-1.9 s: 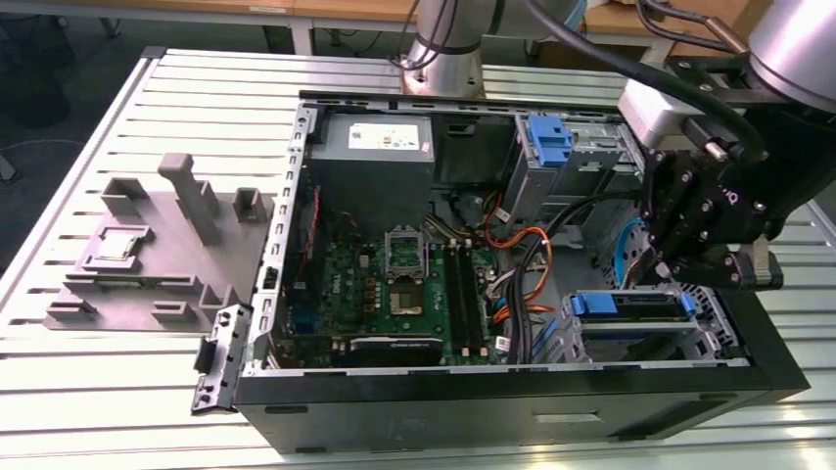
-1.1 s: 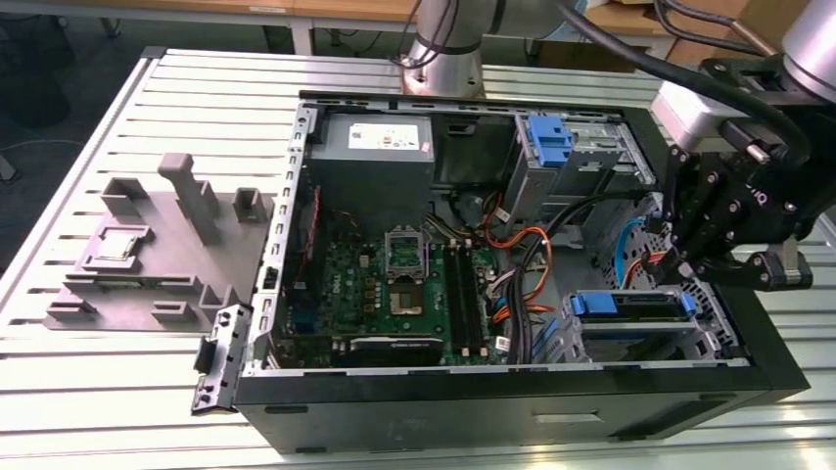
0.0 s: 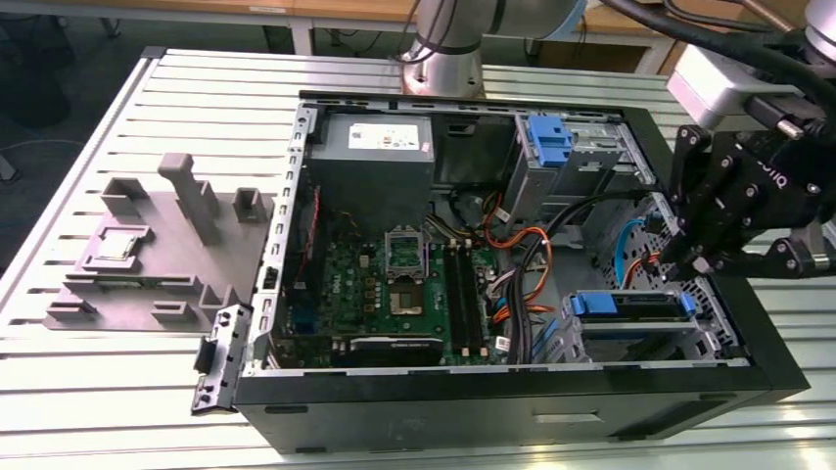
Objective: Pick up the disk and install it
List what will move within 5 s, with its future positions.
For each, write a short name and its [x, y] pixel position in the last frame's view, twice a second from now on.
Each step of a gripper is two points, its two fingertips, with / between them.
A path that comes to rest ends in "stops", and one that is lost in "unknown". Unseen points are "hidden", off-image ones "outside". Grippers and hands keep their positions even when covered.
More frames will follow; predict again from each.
black connector with orange wires: [670, 264] [667, 264] [670, 264] [678, 263] [686, 262] [689, 261] [692, 261] stops
gripper: [674, 258]/[683, 273] [673, 254]/[687, 277] [672, 255]/[688, 278] [682, 256]/[699, 278] [690, 255]/[708, 277] [694, 255]/[712, 276] [696, 255]/[714, 276] [695, 255]/[715, 276] stops

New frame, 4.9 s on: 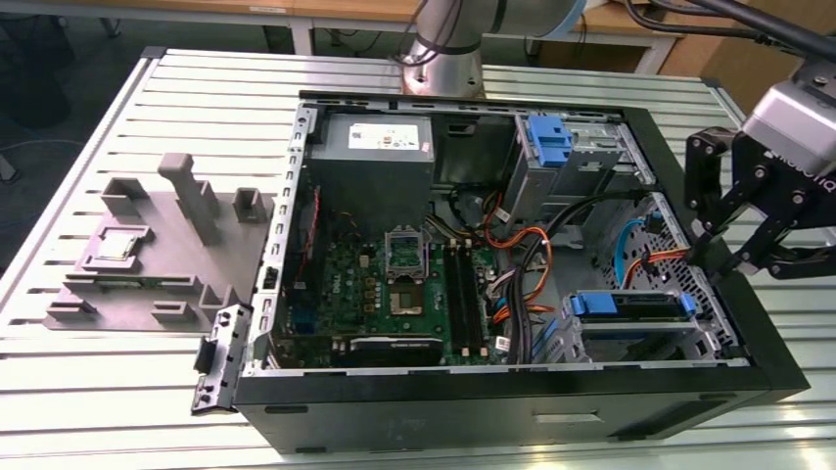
gripper: [698, 256]/[721, 275] [699, 253]/[722, 272] [702, 250]/[725, 268] [704, 247]/[726, 265] [703, 247]/[725, 265] stops

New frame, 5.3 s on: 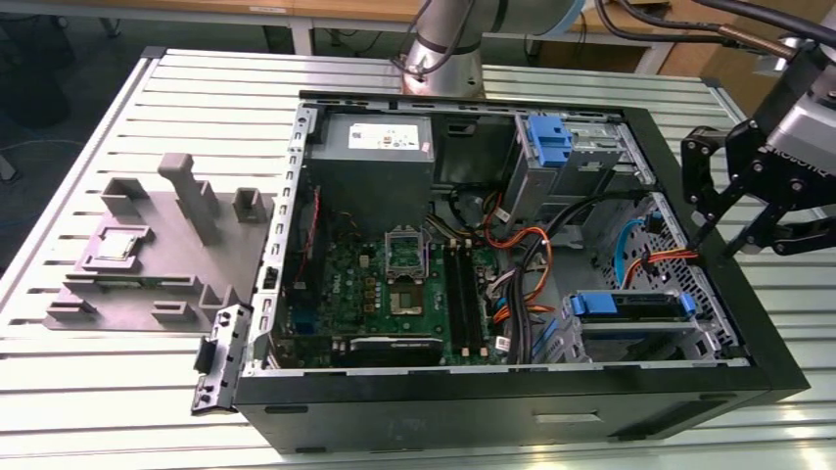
black connector with orange wires: [704, 255] [704, 255] [703, 255] [701, 254] [698, 253] [695, 253] [691, 253] [687, 252] [684, 252] stops
gripper: [699, 243]/[724, 257] [698, 243]/[722, 257] [696, 244]/[720, 257] [694, 246]/[719, 259] [694, 248]/[717, 259] [702, 251]/[710, 255] [698, 249]/[706, 253] [687, 250]/[695, 254] stops

